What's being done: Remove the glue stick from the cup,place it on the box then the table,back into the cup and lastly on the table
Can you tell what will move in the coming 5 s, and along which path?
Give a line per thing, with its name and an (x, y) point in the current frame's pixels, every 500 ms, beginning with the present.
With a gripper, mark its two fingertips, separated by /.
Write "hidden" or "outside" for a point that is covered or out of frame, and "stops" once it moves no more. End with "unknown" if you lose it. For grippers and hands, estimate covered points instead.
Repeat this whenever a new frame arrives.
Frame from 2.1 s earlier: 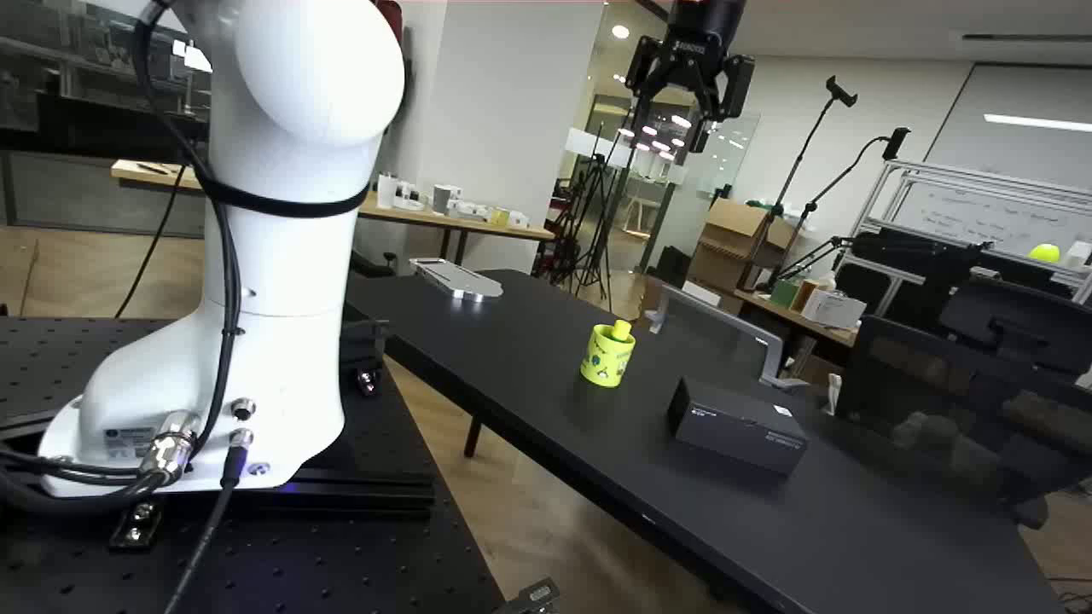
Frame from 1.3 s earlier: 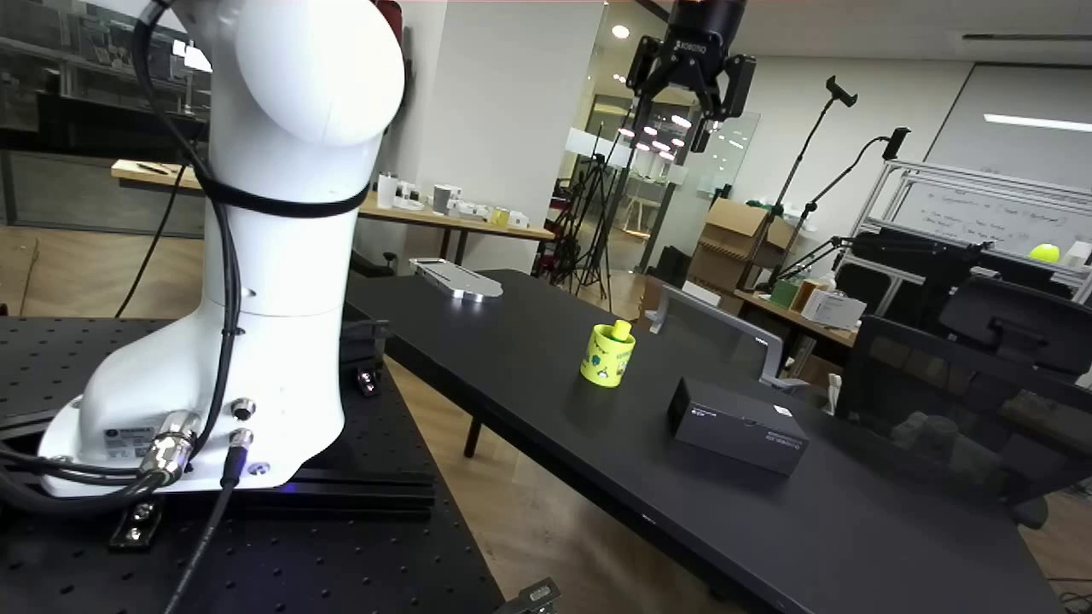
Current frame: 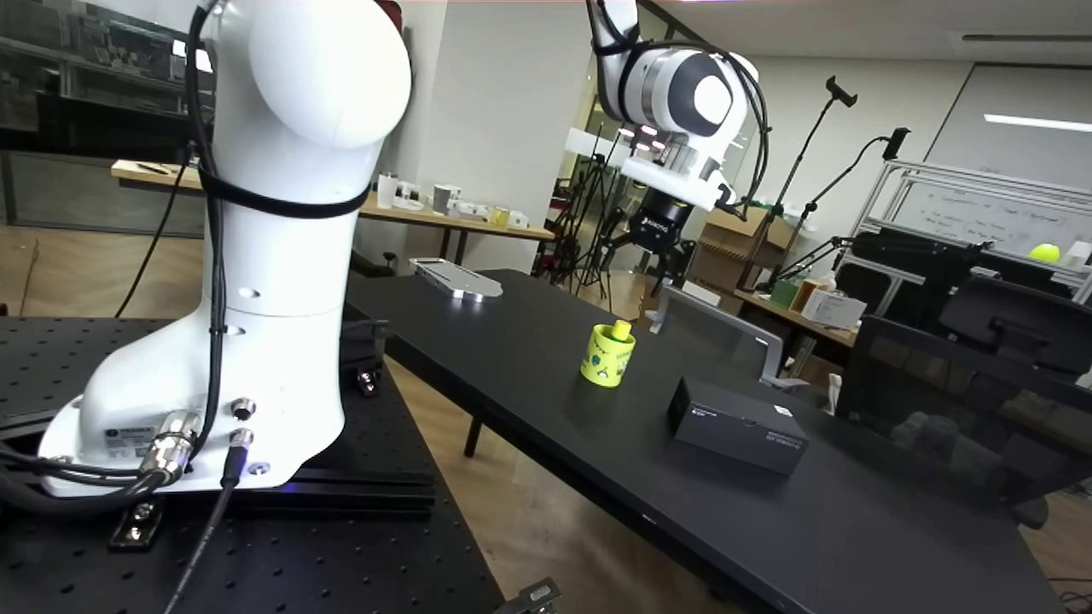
green and yellow glue stick: (613, 350) (613, 350) (613, 350) (613, 350) (613, 350) (613, 350) (616, 342) (637, 315) (667, 307) (696, 323) (725, 348)
gripper: (652, 295)/(606, 272) (652, 297)/(606, 274) (659, 305)/(614, 282) (661, 323)/(620, 301) (655, 337)/(616, 317) (636, 337)/(611, 324) (628, 330)/(615, 322) (654, 299)/(639, 292) (681, 287)/(666, 280) (720, 305)/(703, 297) (748, 333)/(730, 324)

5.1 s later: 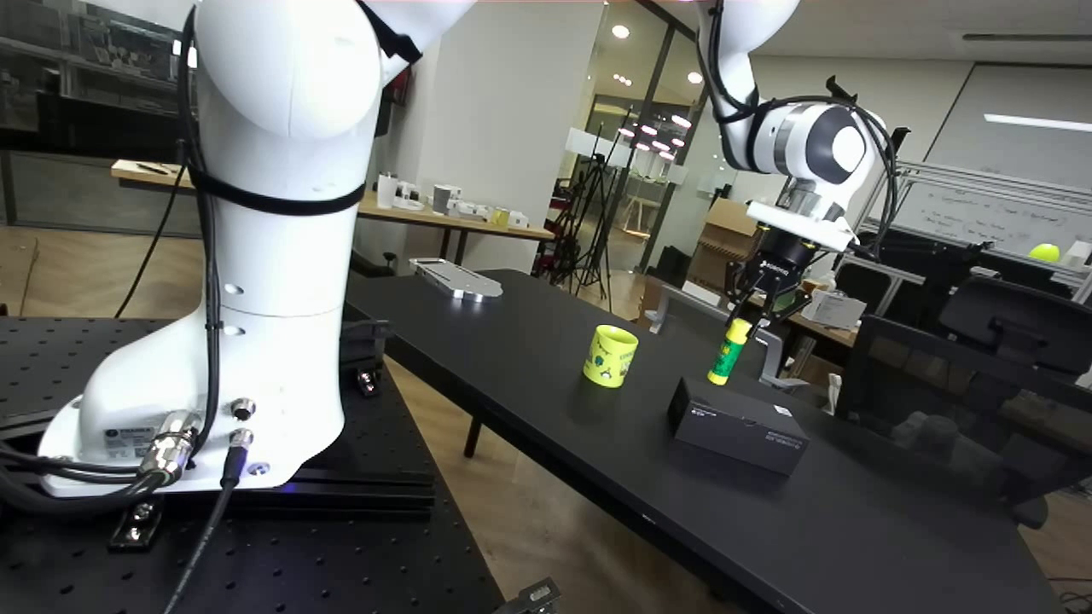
green and yellow glue stick: (729, 351) (721, 366) (720, 367) (720, 367) (720, 367) (720, 367) (720, 367) (715, 364) (744, 360) (784, 414) (807, 472)
gripper: (748, 336)/(730, 327) (742, 352)/(722, 342) (761, 344)/(717, 324) (775, 319)/(723, 298) (772, 323)/(721, 302) (767, 331)/(717, 310) (750, 351)/(710, 332) (734, 351)/(716, 343) (762, 347)/(743, 338) (809, 399)/(787, 386) (834, 463)/(810, 448)

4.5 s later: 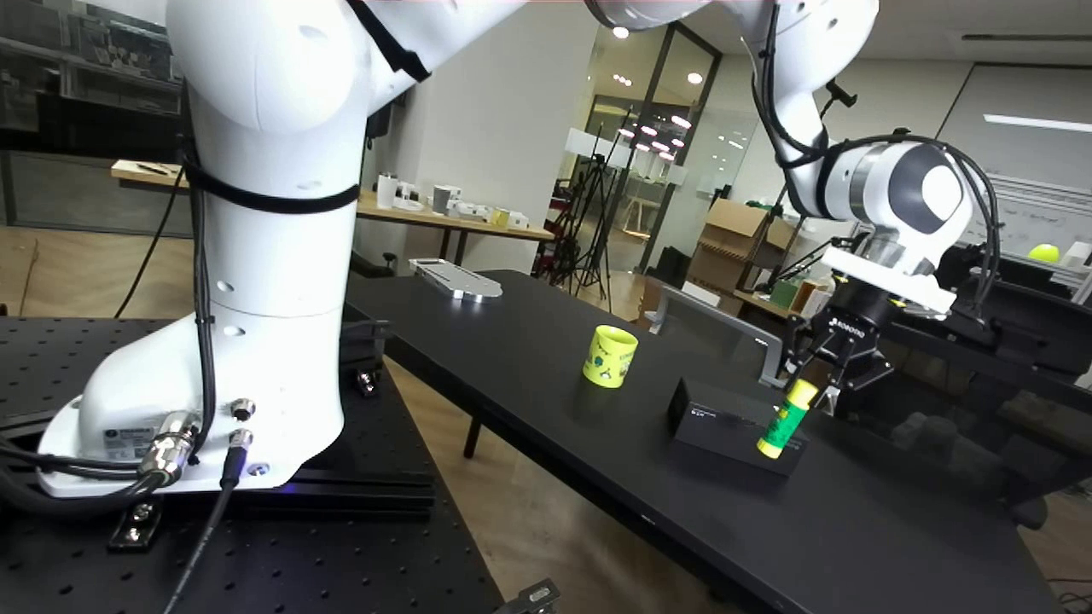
green and yellow glue stick: (787, 418) (809, 475) (809, 482) (807, 484) (807, 484) (807, 484) (807, 484) (807, 481) (808, 463) (791, 386) (718, 312)
gripper: (812, 405)/(789, 392) (835, 465)/(811, 450) (849, 474)/(807, 449) (890, 457)/(820, 420) (892, 442)/(824, 407) (850, 462)/(789, 425) (843, 475)/(782, 437) (822, 477)/(787, 454) (830, 461)/(806, 447) (822, 376)/(799, 366) (725, 297)/(707, 290)

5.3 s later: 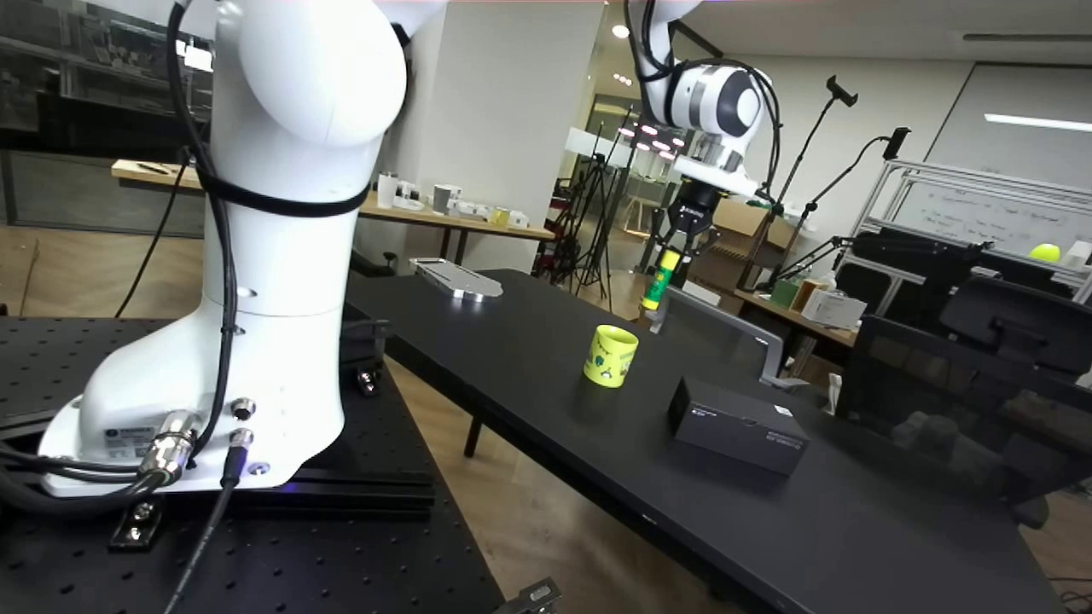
green and yellow glue stick: (660, 280) (646, 289) (632, 299) (624, 319) (615, 339) (611, 350) stops
gripper: (674, 272)/(658, 266) (657, 278)/(642, 272) (646, 291)/(630, 285) (635, 309)/(619, 302) (629, 326)/(614, 320) (639, 325)/(606, 312) (661, 307)/(615, 293) (661, 305)/(614, 295) (644, 323)/(601, 312) (642, 336)/(600, 325) (636, 340)/(613, 334)

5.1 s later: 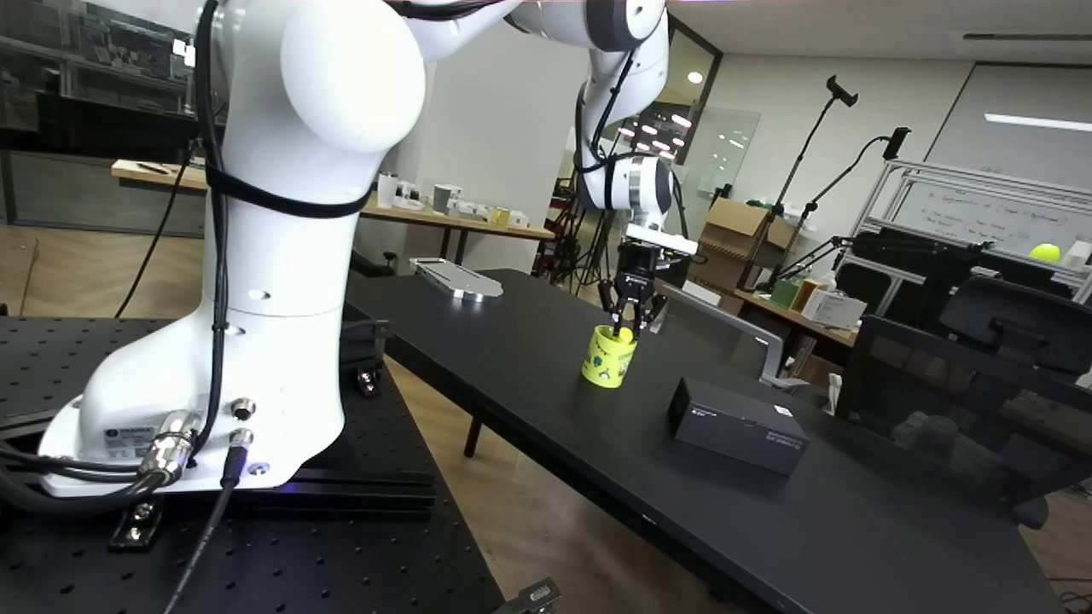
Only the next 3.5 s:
green and yellow glue stick: (613, 351) (626, 328) (639, 305) (639, 283) (611, 260) (592, 246) (593, 272) (590, 310)
gripper: (634, 339)/(618, 335) (643, 332)/(628, 329) (660, 303)/(644, 300) (660, 262)/(644, 259) (613, 244)/(599, 240) (610, 245)/(597, 240) (610, 268)/(597, 264) (605, 317)/(593, 313)

